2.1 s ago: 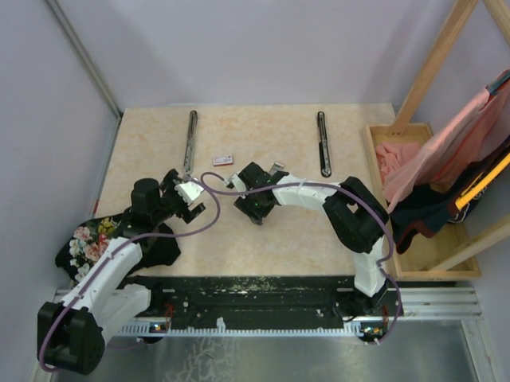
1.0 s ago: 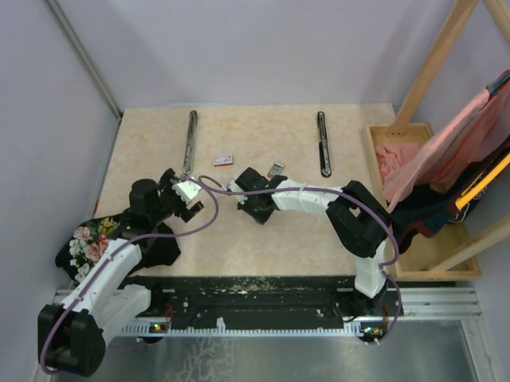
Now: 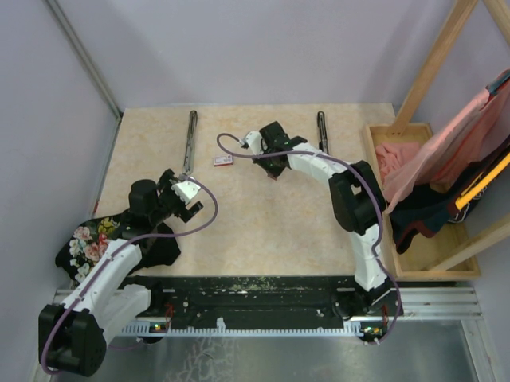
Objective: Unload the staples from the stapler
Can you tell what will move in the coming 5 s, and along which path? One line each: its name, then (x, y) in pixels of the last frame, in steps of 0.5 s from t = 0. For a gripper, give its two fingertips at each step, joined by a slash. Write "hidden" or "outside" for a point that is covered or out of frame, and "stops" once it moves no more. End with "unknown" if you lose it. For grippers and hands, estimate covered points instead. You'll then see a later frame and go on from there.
red and white staple box sleeve: (223, 160) (223, 160) (223, 160) (223, 160) (223, 160) (223, 160) (223, 160) (223, 160) (223, 160) (226, 163) (238, 173)
robot's left gripper: (180, 180)/(199, 200) (180, 180)/(199, 201) (179, 180)/(198, 201) (179, 181)/(198, 201) (180, 181)/(198, 201) (183, 182)/(202, 202) (195, 148)/(214, 164) (205, 144)/(224, 152) (211, 152)/(227, 157) (221, 156)/(232, 162) (235, 166)/(243, 173)
robot's right gripper: (271, 174)/(272, 171) (272, 167)/(274, 165) (276, 169)/(277, 167) (275, 170)/(277, 168) (273, 169)/(276, 165) (271, 172)/(282, 158) (274, 154)/(290, 145) (270, 162)/(287, 157) (270, 165)/(284, 160) (269, 178)/(282, 173) (272, 184)/(285, 179)

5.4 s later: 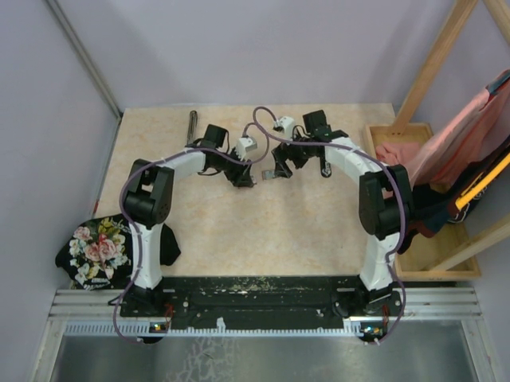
robot's left gripper: (246, 176)/(252, 185) (231, 165)/(242, 178) (225, 184)/(235, 190) (227, 184)/(237, 185) (229, 185)/(238, 184) (231, 184)/(239, 182) (233, 183)/(240, 181) (236, 181)/(243, 179) stops
robot's right gripper: (276, 174)/(289, 159) (283, 181)/(287, 157) (278, 178)/(277, 158) (276, 188)/(273, 171) (272, 185)/(270, 170) (270, 183)/(268, 168) (269, 183)/(267, 172) (267, 182)/(266, 174) (262, 183)/(262, 175) stops

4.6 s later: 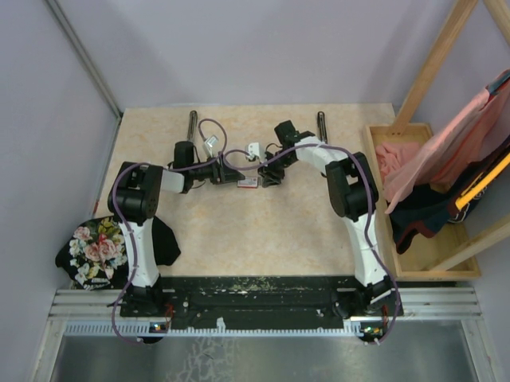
robot's right gripper: (263, 187)/(262, 178) (262, 187)/(262, 179) (262, 189)/(262, 181) (262, 191)/(263, 182) (260, 190)/(261, 181) (259, 190)/(260, 182) (258, 189)/(259, 182) (257, 188)/(260, 174) (271, 185)/(283, 167) (279, 183)/(294, 167) (276, 183)/(291, 167)

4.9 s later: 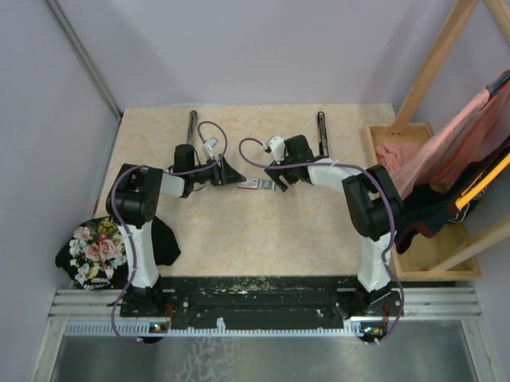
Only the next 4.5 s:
red and white staple box sleeve: (248, 184) (250, 184) (252, 186) (255, 188) (261, 187) stops
robot's left gripper: (238, 180)/(246, 179) (240, 182)/(247, 181) (242, 184)/(250, 183) (246, 188)/(253, 187) (254, 188)/(261, 188) (255, 183)/(263, 183) (251, 186)/(260, 187) (218, 162)/(233, 172) (190, 170)/(210, 185) (178, 185)/(201, 201)
robot's right gripper: (279, 184)/(294, 169) (269, 180)/(284, 166) (262, 186)/(278, 173) (267, 183)/(284, 171) (278, 187)/(295, 175) (282, 182)/(300, 169) (287, 174)/(306, 160) (304, 169)/(329, 155) (326, 182)/(356, 172) (330, 196)/(360, 184)

